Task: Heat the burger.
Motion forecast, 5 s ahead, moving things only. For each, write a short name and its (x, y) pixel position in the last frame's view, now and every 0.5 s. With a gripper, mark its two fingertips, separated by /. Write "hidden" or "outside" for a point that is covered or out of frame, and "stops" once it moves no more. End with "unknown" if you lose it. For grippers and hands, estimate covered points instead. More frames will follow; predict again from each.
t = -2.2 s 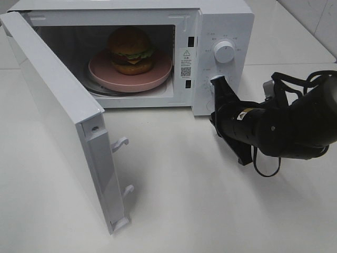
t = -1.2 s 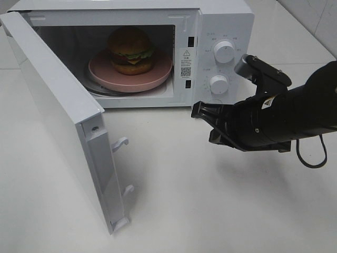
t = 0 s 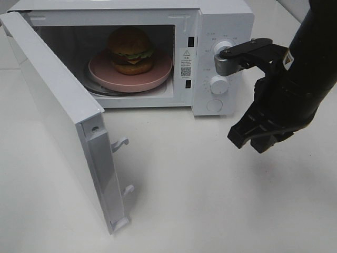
right gripper: (261, 152)/(254, 147) (269, 141)/(262, 138) (251, 127)/(249, 122) (252, 131)/(248, 106) (245, 129)/(239, 91) (226, 118)/(220, 79) (200, 106)/(195, 69) (180, 103)/(176, 67) (166, 101)/(162, 66) (155, 99)/(153, 66) (147, 98)/(144, 66)

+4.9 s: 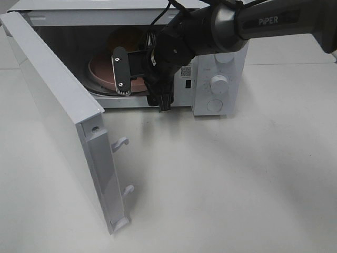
pink plate: (131, 70) (131, 70) (131, 70) (130, 73) (130, 72) (129, 72) (128, 78) (124, 79) (120, 78) (120, 80) (121, 82)
burger: (131, 51) (131, 51) (131, 51) (132, 53) (133, 52) (132, 53) (127, 58) (121, 59) (116, 57) stops
right gripper: (148, 98)/(146, 66) (141, 96)/(139, 65) (137, 98)/(136, 69) (137, 94)/(136, 84) (136, 92)/(135, 86) (138, 91)/(136, 85) (141, 98)/(139, 92) (143, 97)/(141, 90) (144, 95)/(141, 89) (148, 97)/(145, 90) (152, 98)/(149, 92)

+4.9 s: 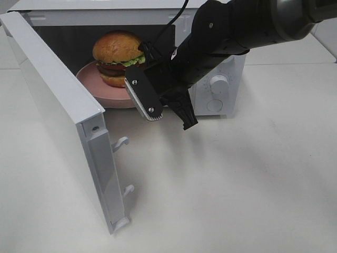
pink plate: (122, 83) (120, 81) (127, 85) (134, 90) (147, 86) (161, 85) (185, 87) (222, 98) (265, 100) (299, 100) (331, 84)
burger: (119, 59) (117, 57) (125, 60) (133, 63) (147, 58) (160, 56) (183, 56) (220, 64) (262, 63) (296, 64) (330, 52)
right gripper: (153, 99)/(150, 93) (154, 98)/(151, 92) (161, 103)/(158, 97) (170, 108)/(167, 101) (182, 106)/(180, 99) (195, 108)/(192, 100) (216, 115)/(213, 106) (254, 142)/(249, 129) (298, 150)/(292, 135) (325, 151)/(323, 135) outside

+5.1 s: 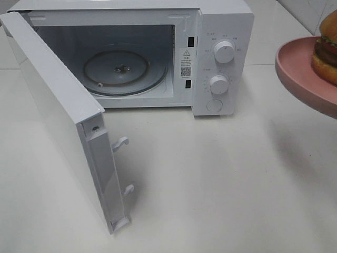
pink plate: (336, 80) (336, 87) hidden hidden hidden hidden hidden (336, 166) (336, 168) (336, 172) (336, 175)
right gripper: outside outside outside outside outside (336, 171)/(336, 161) (330, 178)/(330, 168) (318, 184)/(318, 174) (312, 190)/(312, 179) (310, 195)/(313, 181) (310, 201)/(316, 180)

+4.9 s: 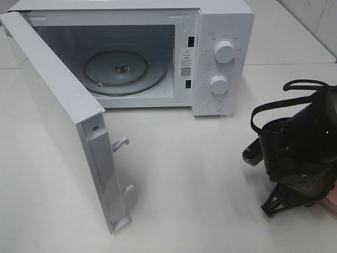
right gripper: (310, 199)/(314, 182) (307, 190)/(313, 173) (304, 174)/(308, 164) (301, 163)/(305, 158) outside outside outside outside outside outside outside

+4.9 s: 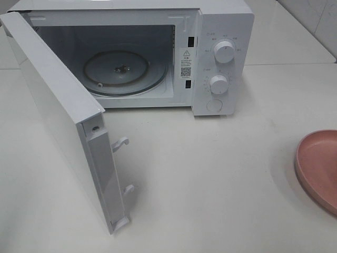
white microwave door: (64, 115) (64, 115) (64, 115) (64, 115) (64, 115) (64, 115) (79, 98) (95, 80) (107, 66) (107, 64) (107, 63)
left gripper: outside outside outside outside outside (23, 85)/(24, 93) (57, 79)/(58, 86) (91, 73)/(93, 79) (125, 69)/(126, 75) (152, 71)/(152, 77) (171, 69)/(170, 75)

